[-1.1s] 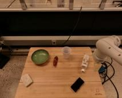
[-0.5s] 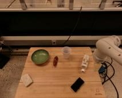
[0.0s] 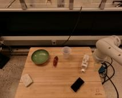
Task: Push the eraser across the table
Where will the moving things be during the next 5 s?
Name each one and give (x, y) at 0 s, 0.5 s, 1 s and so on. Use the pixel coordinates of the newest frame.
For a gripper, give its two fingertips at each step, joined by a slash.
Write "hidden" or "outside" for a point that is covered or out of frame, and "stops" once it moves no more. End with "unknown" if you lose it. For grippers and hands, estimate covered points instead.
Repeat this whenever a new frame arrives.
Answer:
black eraser: (77, 85) (77, 85) (77, 85) (77, 85) (77, 85) (77, 85) (77, 85) (77, 85) (77, 85) (75, 85) (74, 85)
robot's right gripper: (95, 71)/(91, 57) (95, 71)/(91, 57) (94, 78)/(90, 63) (93, 81)/(89, 66) (92, 83)/(88, 68) (91, 82)/(89, 71) (90, 79)/(89, 76) (88, 82)/(87, 81) (84, 84)/(84, 83) (80, 85)/(80, 84) (76, 85)/(76, 84)

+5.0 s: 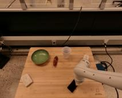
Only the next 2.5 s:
black eraser: (74, 85) (73, 85) (72, 85) (71, 86) (67, 86) (63, 87)
robot's right gripper: (76, 85)/(76, 84) (75, 85)/(75, 84) (73, 85)/(73, 84) (73, 85)/(73, 84) (68, 85)/(67, 84) (66, 85)/(65, 84)

